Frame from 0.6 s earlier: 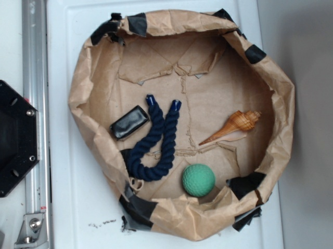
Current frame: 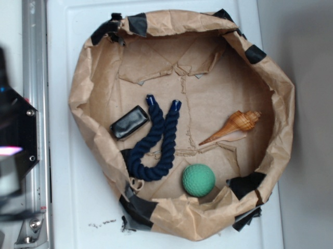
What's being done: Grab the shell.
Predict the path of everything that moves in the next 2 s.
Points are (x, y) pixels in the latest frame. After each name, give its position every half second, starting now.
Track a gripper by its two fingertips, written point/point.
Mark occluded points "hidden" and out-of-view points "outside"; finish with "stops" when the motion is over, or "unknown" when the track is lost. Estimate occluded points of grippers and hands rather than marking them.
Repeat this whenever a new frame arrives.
black robot gripper: outside (112, 125)/(118, 84) (191, 118)/(197, 78) (231, 129)/(235, 91) (245, 133)/(246, 100)

